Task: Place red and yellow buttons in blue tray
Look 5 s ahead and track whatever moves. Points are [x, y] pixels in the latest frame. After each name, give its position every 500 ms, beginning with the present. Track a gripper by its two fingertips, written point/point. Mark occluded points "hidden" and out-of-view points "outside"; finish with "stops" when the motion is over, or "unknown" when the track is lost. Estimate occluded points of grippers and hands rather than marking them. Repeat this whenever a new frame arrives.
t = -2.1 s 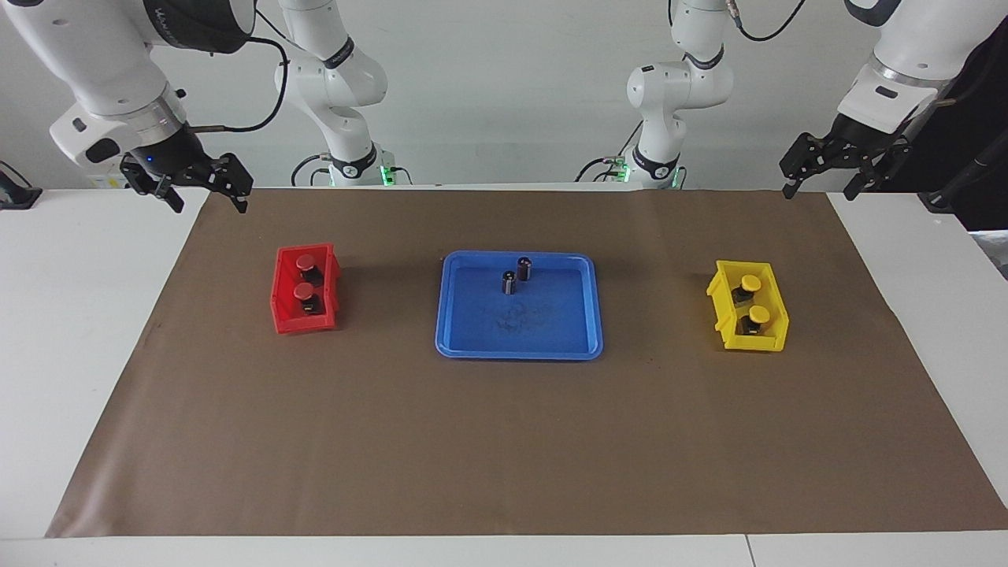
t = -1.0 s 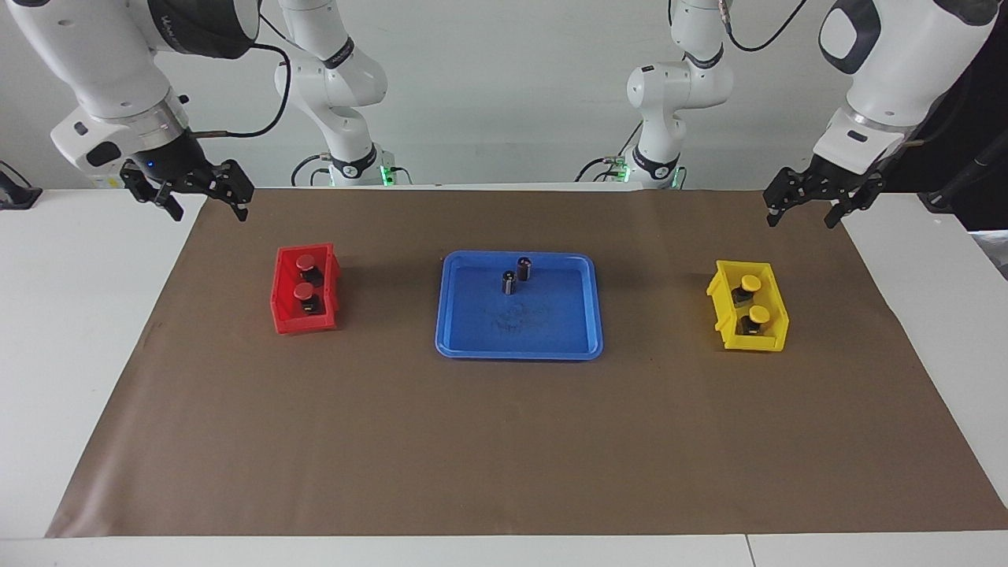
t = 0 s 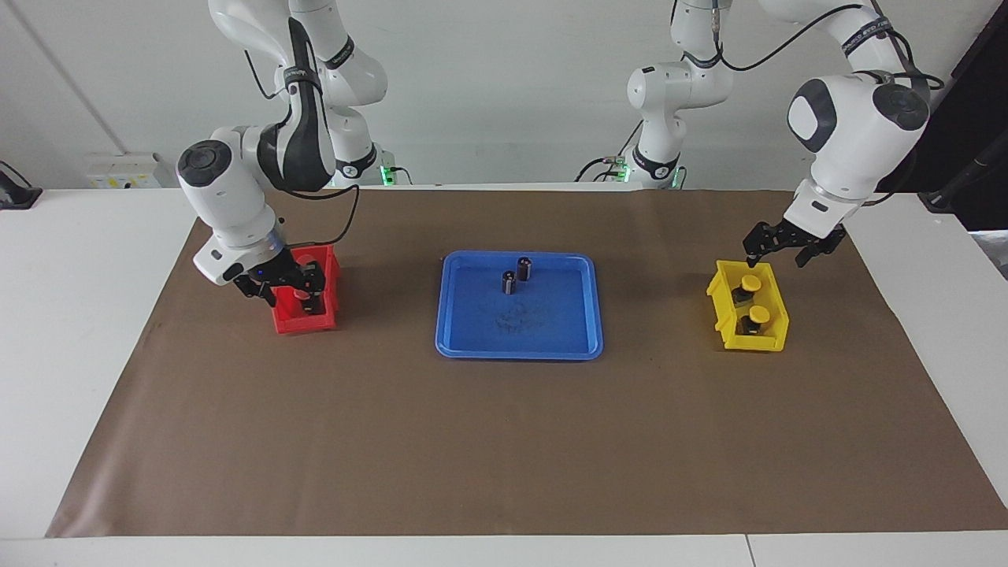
red push button: [307, 298] [307, 298] [307, 298] [307, 298] [307, 297] [305, 292] [334, 281] [434, 291] [487, 305] [513, 317] [512, 320]
yellow push button: [745, 290] [745, 290] [745, 290] [745, 290] [745, 290] [746, 289] [751, 285] [734, 281] [658, 295] [604, 300] [588, 303]
robot's left gripper: [754, 266]/[798, 265] [752, 276]/[785, 275] [748, 279]/[778, 278] [741, 286]/[771, 284] [738, 289]/[767, 288] [743, 290]/[761, 289] [756, 282]/[775, 281] [736, 276]/[756, 273] [654, 296]/[672, 291] [594, 298]/[613, 294] [582, 304]/[601, 301]
robot's right gripper: [275, 304]/[315, 301] [283, 300]/[318, 298] [287, 297]/[319, 295] [291, 299]/[319, 296] [297, 299]/[316, 297] [286, 289]/[306, 287] [319, 278]/[342, 276] [432, 283]/[453, 282] [475, 304]/[495, 303] [503, 317]/[523, 316] [489, 318]/[524, 318]

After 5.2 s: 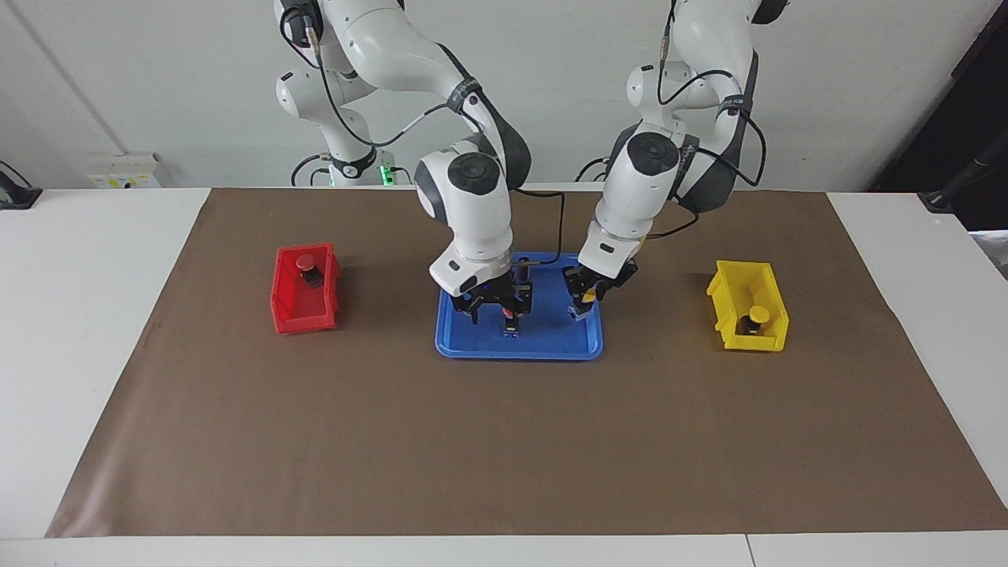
yellow push button: [583, 304] [561, 311] [549, 318] stops
robot's left gripper: [578, 303]/[597, 300] [553, 309]/[571, 304] [543, 321]/[561, 316] [535, 317]/[553, 312] [535, 319]/[555, 313] [535, 323]/[564, 314] [611, 323]/[655, 311] [713, 327]/[760, 318] [765, 323]/[804, 315] [749, 315]/[782, 309] [751, 318]/[779, 312]
robot's right gripper: [477, 322]/[514, 323] [372, 332]/[413, 332] [326, 318]/[364, 313] [282, 295]/[319, 287] [288, 295]/[323, 288] [284, 286]/[317, 280] [289, 278]/[321, 273] [294, 274]/[324, 269] stops

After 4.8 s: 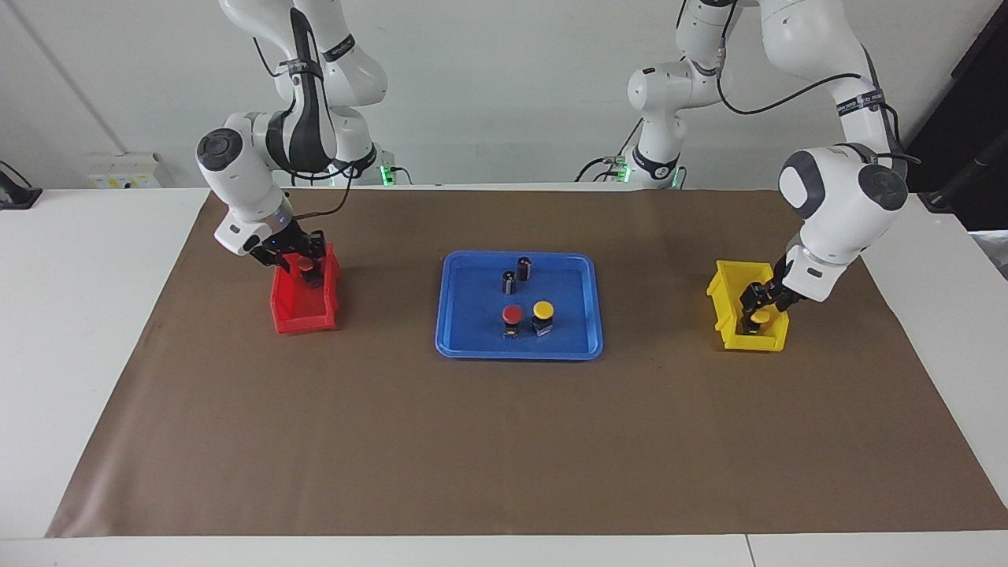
red push button: [310, 269] [309, 271] [303, 271] [334, 278] [421, 300] [454, 313] [465, 318] stops
yellow push button: [753, 321] [753, 321] [754, 321] [755, 319] [740, 308] [657, 295] [607, 305] [584, 322] [576, 326] stops
robot's left gripper: [749, 316]/[780, 310] [752, 319]/[779, 314] [749, 320]/[776, 315] [753, 320]/[770, 316] [761, 290]/[779, 287] [654, 280]/[673, 274] [591, 300]/[609, 293] [578, 323]/[595, 316] [568, 327]/[584, 320] [572, 331]/[606, 317] [630, 316]/[675, 302]
robot's right gripper: [290, 270]/[318, 266] [298, 268]/[316, 266] [293, 270]/[311, 267] [325, 272]/[346, 270] [412, 305]/[431, 304] [454, 313]/[472, 312] [454, 313]/[477, 312] [428, 309]/[475, 309] [287, 267]/[340, 274] [179, 220]/[237, 223] [163, 208]/[220, 210]

